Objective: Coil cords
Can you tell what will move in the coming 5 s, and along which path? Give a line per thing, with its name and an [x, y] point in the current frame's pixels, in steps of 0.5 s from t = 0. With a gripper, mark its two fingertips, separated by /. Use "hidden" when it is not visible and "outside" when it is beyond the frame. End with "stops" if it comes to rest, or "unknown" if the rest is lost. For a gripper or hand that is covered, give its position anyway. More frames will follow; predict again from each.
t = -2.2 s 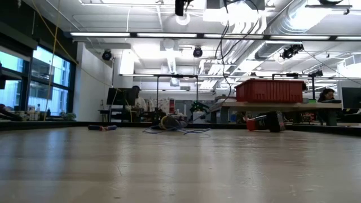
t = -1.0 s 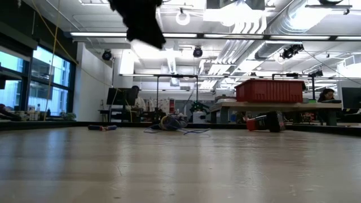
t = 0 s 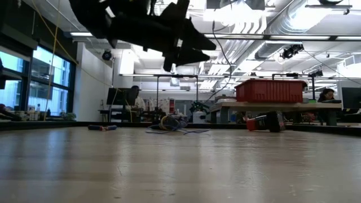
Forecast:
blue cord: [227, 74] [227, 73] [227, 71] [207, 64] [174, 55] [147, 52] [140, 60] [147, 64] [141, 74] [142, 80] [144, 84]
black cord spool: hidden hidden hidden hidden hidden hidden [291, 16] [330, 91] [311, 118] [297, 121] [287, 121]
robot's left gripper: [211, 58]/[217, 48] [227, 51]/[233, 43] [227, 49]/[232, 43] [228, 50]/[228, 49] [158, 59]/[158, 59] [111, 28]/[111, 28] [109, 19]/[109, 19] [116, 11]/[116, 11] [118, 9]/[118, 9] [121, 13]/[121, 13] [123, 9]/[123, 9]
robot's right gripper: outside outside outside outside outside outside [275, 11]/[275, 11] [299, 105]/[299, 105] [310, 85]/[309, 92] [224, 97]/[223, 98] [209, 136]/[209, 133]

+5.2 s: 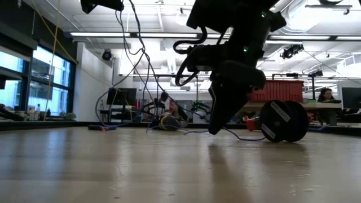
blue cord: [146, 86] [149, 77] [174, 52] [179, 59] [169, 82] [157, 118] [148, 134] [141, 133] stops
black cord spool: [284, 121] [290, 121] [316, 121] [336, 124] [338, 124] [335, 126] stops
robot's left gripper: [123, 9]/[123, 9] [113, 17]/[113, 17] [79, 32]/[79, 32] [43, 61]/[43, 61] [4, 78]/[4, 78] [39, 71]/[39, 71] [37, 76]/[37, 76] [24, 91]/[21, 84] [41, 101]/[30, 96] [38, 110]/[28, 106] [41, 80]/[26, 68]
robot's right gripper: [210, 136]/[210, 134] [231, 100]/[231, 100] [287, 39]/[287, 39] [313, 33]/[313, 33] [314, 32]/[314, 32] [310, 27]/[307, 34] [241, 54]/[238, 64] [219, 84]/[217, 93] [207, 127]/[201, 127] [194, 153]/[190, 149] [199, 158]/[199, 158]

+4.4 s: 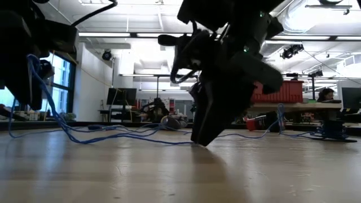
blue cord: [141, 133] [142, 134] [144, 134] [144, 134] [144, 133] [144, 131] [144, 123] [142, 93] [147, 80] [152, 78] [156, 76]
robot's left gripper: [40, 110]/[28, 106] [35, 96]/[22, 86] [42, 53]/[16, 39] [91, 107]/[82, 105] [107, 114]/[108, 106] [106, 125]/[106, 121] [119, 63]/[119, 63] [110, 22]/[110, 22] [135, 11]/[135, 11] [144, 2]/[144, 2] [145, 1]/[145, 1]
robot's right gripper: [198, 150]/[192, 146] [198, 164]/[198, 163] [206, 157]/[206, 157] [205, 155]/[205, 155] [202, 154]/[202, 154] [201, 154]/[201, 154] [215, 159]/[215, 159] [219, 121]/[219, 121] [172, 39]/[173, 42] [165, 49]/[170, 52] [164, 53]/[167, 54]

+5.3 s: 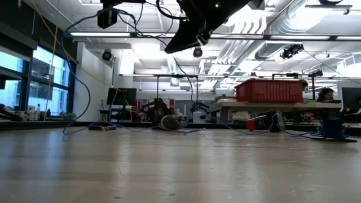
blue cord: [157, 76] [172, 76] [169, 78] [169, 79] [172, 82] [175, 82] [176, 82] [191, 89] [199, 108] [195, 126] [196, 131]
robot's left gripper: [145, 2]/[145, 2] outside outside outside outside outside outside outside [129, 38]/[129, 25] [138, 80]/[139, 68] [145, 99]/[145, 94]
robot's right gripper: [166, 53]/[166, 54] [176, 65]/[176, 65] [175, 67]/[175, 67] [193, 56]/[193, 56] [213, 29]/[213, 29] [221, 24]/[221, 24] [221, 24]/[221, 24] [221, 23]/[221, 23] [217, 42]/[217, 42] [192, 84]/[192, 84] [226, 118]/[226, 118]

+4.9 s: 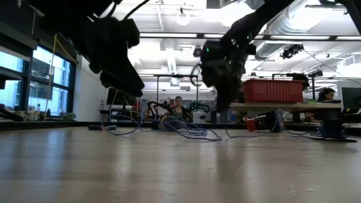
blue cord: [196, 131] [196, 131] [196, 130] [196, 130] [196, 130] [196, 130] [190, 101] [184, 75] [183, 70] [187, 69] [189, 69]
robot's left gripper: [142, 96]/[143, 90] [147, 105]/[149, 100] [145, 106]/[146, 102] [141, 110]/[142, 106] [141, 110]/[142, 106] [141, 109]/[143, 106] [151, 22]/[154, 5] outside outside outside outside
robot's right gripper: [220, 114]/[220, 114] [243, 124]/[244, 124] [240, 114]/[239, 115] [210, 125]/[206, 124] [208, 136]/[205, 135] [208, 142]/[206, 141] [174, 68]/[174, 68] outside outside outside outside

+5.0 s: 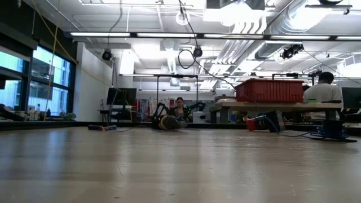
blue cord: [189, 69] [189, 68] [181, 68] [178, 69] [178, 70] [182, 73] [183, 73] [179, 82] [191, 100] [196, 106] [197, 106]
robot's left gripper: outside outside outside outside outside outside outside outside outside outside [172, 7]/[186, 1]

